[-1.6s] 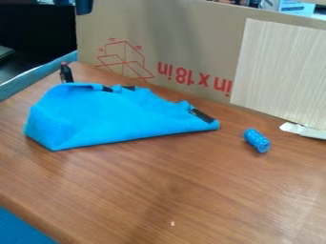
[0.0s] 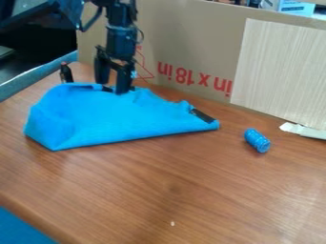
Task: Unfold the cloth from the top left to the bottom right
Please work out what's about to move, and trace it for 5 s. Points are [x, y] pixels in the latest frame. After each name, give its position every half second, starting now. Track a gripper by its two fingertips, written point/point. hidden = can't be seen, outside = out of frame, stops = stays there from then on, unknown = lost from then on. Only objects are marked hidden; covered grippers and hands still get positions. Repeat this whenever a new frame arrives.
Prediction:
blue cloth: [110, 117] [109, 117] [108, 116] [105, 114] [103, 123] [96, 140] [94, 150] [94, 158] [93, 160] [92, 162] [90, 165]
black robot gripper: [101, 84]/[121, 94] [107, 93]/[119, 99] [106, 91]/[111, 95] [97, 79]/[102, 81] [89, 93]/[95, 95] [81, 146]/[88, 147] [73, 183]/[80, 185] [67, 209]/[74, 211] [66, 216]/[73, 218] [66, 223]/[73, 225] [60, 231]/[69, 234]

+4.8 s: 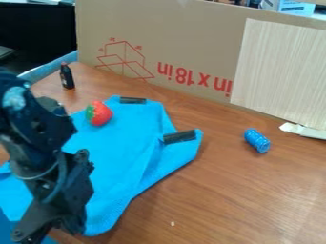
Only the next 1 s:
blue cloth: [92, 163] [88, 168] [86, 172]
black robot gripper: [65, 227]/[73, 230] [53, 237]/[63, 240] [26, 231]/[63, 224]

